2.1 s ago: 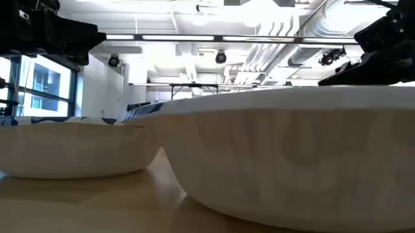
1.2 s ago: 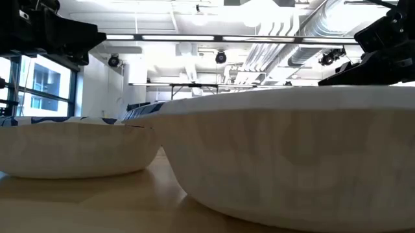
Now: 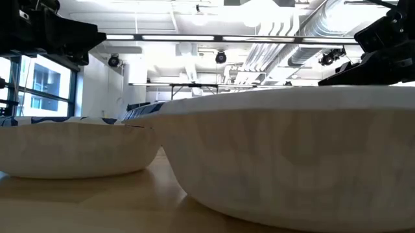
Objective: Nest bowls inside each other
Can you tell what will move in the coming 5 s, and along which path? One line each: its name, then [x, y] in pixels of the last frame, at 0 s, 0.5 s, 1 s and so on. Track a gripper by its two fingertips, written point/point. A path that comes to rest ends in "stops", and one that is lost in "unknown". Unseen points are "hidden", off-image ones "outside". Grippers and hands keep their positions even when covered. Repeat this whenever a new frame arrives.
left gripper: [97, 27]/[106, 36] [97, 27]/[106, 36] [98, 27]/[106, 37] [99, 28]/[107, 38] [101, 30]/[109, 40] [103, 31]/[110, 42] [103, 31]/[110, 42] [103, 30]/[110, 43] [99, 6]/[106, 20] [103, 9]/[108, 24] [109, 30]/[111, 43]
right gripper: [321, 81]/[318, 83] [321, 81]/[318, 83] [321, 81]/[318, 83] [319, 80]/[317, 83] [317, 80]/[315, 83] [318, 79]/[315, 83] [323, 72]/[316, 81] [318, 56]/[312, 69] [306, 3]/[306, 6] [300, 16]/[307, 25] [314, 57]/[325, 61]

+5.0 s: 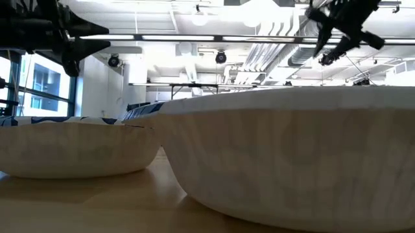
right gripper: [314, 57]/[325, 61] [333, 83]/[347, 84] [329, 109]/[342, 110] [340, 112]/[353, 115] [345, 116]/[357, 119] [343, 118]/[355, 124] [340, 120]/[350, 127] [336, 123]/[344, 129] [332, 124]/[338, 129] [323, 121]/[326, 126] [314, 119]/[315, 122]

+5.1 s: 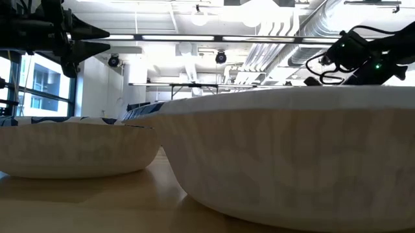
paper bowl with blue pattern: hidden hidden hidden [268, 76] [264, 57] [246, 58] hidden hidden hidden hidden hidden
right gripper: [312, 118]/[313, 122] [311, 111]/[312, 114] [308, 100]/[308, 104] [300, 74]/[298, 81] [302, 47]/[296, 61] [290, 41]/[284, 62] [281, 66]/[282, 83] [271, 90]/[280, 105] [273, 96]/[285, 111] [277, 98]/[291, 114] [275, 98]/[292, 115]

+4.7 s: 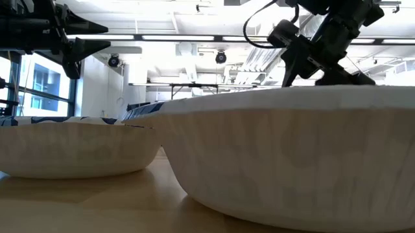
left gripper: [108, 30]/[111, 43] [108, 30]/[111, 43] [109, 33]/[111, 47] [102, 47]/[101, 60] [96, 61]/[91, 73] [92, 76]/[84, 86] [97, 92]/[87, 100] [103, 108]/[91, 113] [109, 120]/[95, 123] [111, 128]/[99, 130] [116, 129]/[104, 133]
right gripper: [279, 98]/[293, 115] [272, 97]/[290, 115] [259, 99]/[273, 111] [251, 87]/[263, 100] [243, 74]/[254, 89] [237, 61]/[245, 77] [233, 48]/[239, 66] [229, 34]/[233, 54] [226, 26]/[230, 47] stops

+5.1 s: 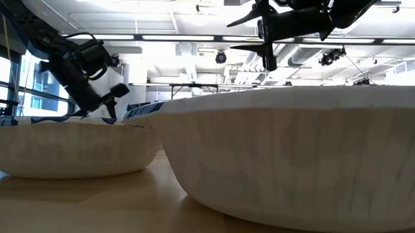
paper bowl with blue pattern: hidden hidden hidden hidden hidden hidden [165, 116] [167, 108] [172, 101] [178, 95] [184, 89]
left gripper: [118, 129]/[105, 133] [123, 129]/[112, 132] [121, 129]/[117, 131] [121, 127]/[118, 129] [128, 118]/[126, 121] [135, 110]/[134, 113] [143, 102]/[141, 104] [144, 94]/[143, 96] [147, 89]/[147, 92] [152, 84]/[152, 87] [156, 79]/[156, 83]
right gripper: [226, 26]/[230, 47] [226, 26]/[230, 47] [226, 27]/[230, 48] [226, 27]/[230, 48] [228, 33]/[232, 53] [231, 39]/[234, 59] [233, 47]/[237, 65] [244, 48]/[248, 64] [253, 49]/[258, 64] [254, 52]/[259, 67] [255, 54]/[260, 69]

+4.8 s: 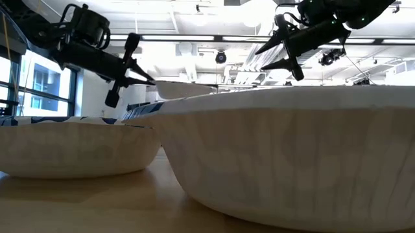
paper bowl with blue pattern: [182, 91] [185, 86] [189, 81] [192, 78] [196, 75] [199, 71] [201, 66] [202, 64] [209, 71] [232, 82] [248, 98]
left gripper: [156, 81]/[156, 84] [158, 77]/[158, 80] [160, 73]/[160, 76] [161, 70]/[162, 74] [163, 66]/[164, 70] [163, 63]/[165, 67] [162, 58]/[165, 63] [159, 55]/[163, 62] [160, 60]/[165, 68] [175, 65]/[181, 75] [188, 73]/[193, 83]

